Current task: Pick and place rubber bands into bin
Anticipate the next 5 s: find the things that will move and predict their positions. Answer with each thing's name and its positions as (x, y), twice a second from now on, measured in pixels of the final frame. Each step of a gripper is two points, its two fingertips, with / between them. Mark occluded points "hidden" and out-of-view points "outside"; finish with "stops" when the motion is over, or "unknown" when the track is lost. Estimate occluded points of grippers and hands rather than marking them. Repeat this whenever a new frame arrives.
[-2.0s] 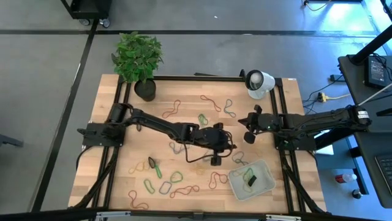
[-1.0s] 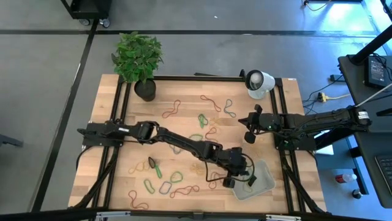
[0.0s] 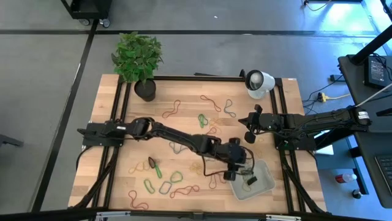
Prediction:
robot's left gripper: (244, 159)/(244, 165) (228, 146)/(228, 148) (212, 136)/(212, 136) (182, 131)/(182, 131) (174, 127)/(174, 127) stops
robot's right gripper: (238, 121)/(238, 121) (239, 121)/(239, 121) (239, 122)/(239, 121) (237, 120)/(237, 120) (228, 107)/(229, 105) (213, 98)/(215, 97) (213, 100)/(214, 99) (211, 101)/(212, 99) (210, 103)/(214, 99) (215, 105)/(217, 104) (214, 104)/(214, 103)

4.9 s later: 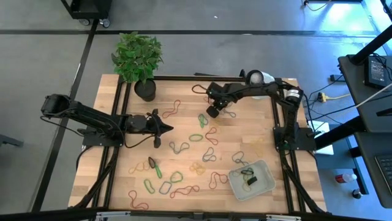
red rubber band: (212, 103) (218, 105) (240, 129) (241, 153) (244, 172) (248, 180) hidden hidden hidden (252, 177) (252, 177)
robot's right gripper: (216, 106)/(216, 106) (221, 102)/(221, 102) (242, 128)/(242, 128) (246, 153)/(246, 153) (251, 172)/(251, 172) (259, 176)/(259, 176) (255, 175)/(255, 174) (253, 175)/(257, 173) (254, 172)/(256, 169) (249, 156)/(249, 156) (226, 132)/(226, 132)

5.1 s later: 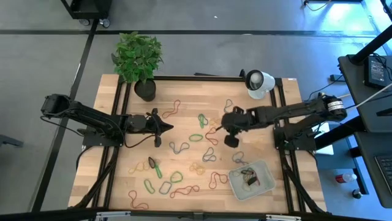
robot's left gripper: (174, 127)/(174, 127) (174, 127)/(174, 127) (174, 127)/(174, 127) (174, 127)/(174, 127) (174, 127)/(174, 127) (174, 127)/(174, 127) (174, 124)/(174, 125) (181, 122)/(181, 122) (185, 139)/(185, 142) (181, 148)/(181, 153) (181, 151)/(181, 151)
robot's right gripper: (224, 128)/(224, 128) (214, 117)/(214, 117) (212, 113)/(212, 113) (212, 115)/(212, 115) (212, 115)/(212, 115) (212, 121)/(212, 121) (223, 128)/(223, 128) (232, 125)/(232, 124) stops

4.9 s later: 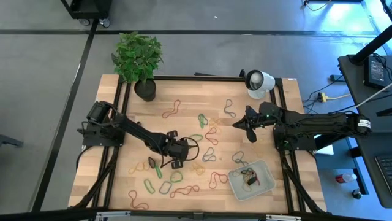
blue-gray rubber band: hidden hidden (224, 148) (240, 166) (246, 175) stops
robot's left gripper: (180, 151)/(180, 152) (192, 145)/(192, 145) (221, 141)/(221, 141) (243, 162)/(243, 162) (249, 174)/(249, 174) (247, 168)/(247, 173) (230, 144)/(230, 147) (206, 138)/(206, 138) (178, 129)/(178, 129) (172, 126)/(172, 126) (171, 124)/(171, 124)
robot's right gripper: (232, 126)/(232, 126) (233, 126)/(233, 126) (232, 125)/(232, 125) (232, 124)/(232, 124) (233, 124)/(233, 124) (233, 124)/(233, 124) (233, 125)/(233, 125) (234, 126)/(234, 126) (230, 121)/(230, 120) (211, 117)/(211, 117) (199, 126)/(199, 125)

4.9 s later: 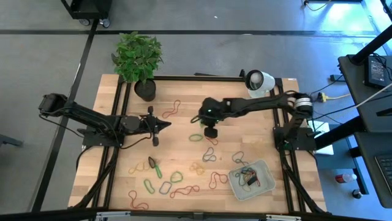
robot's right gripper: (201, 124)/(201, 123) (196, 133)/(196, 132) (196, 134)/(196, 132) (196, 138)/(195, 134) (196, 135)/(196, 135) (206, 128)/(206, 128) (231, 143)/(231, 143) (252, 170)/(252, 170) (261, 174)/(262, 172) stops

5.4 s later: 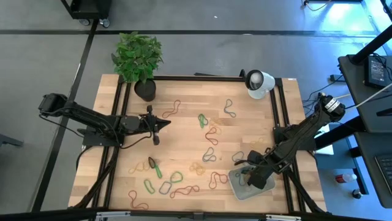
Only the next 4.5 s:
robot's left gripper: (171, 122)/(171, 122) (171, 122)/(171, 122) (171, 122)/(171, 122) (171, 122)/(171, 122) (172, 125)/(172, 125) (159, 145)/(159, 146) (143, 157)/(145, 161) (136, 163)/(139, 167) (137, 165)/(137, 165) (150, 156)/(150, 156)
robot's right gripper: (257, 174)/(259, 170) (255, 173)/(257, 169) (247, 158)/(248, 155) (225, 136)/(225, 136) (220, 130)/(220, 130) (225, 131)/(225, 131) (226, 133)/(226, 133) stops

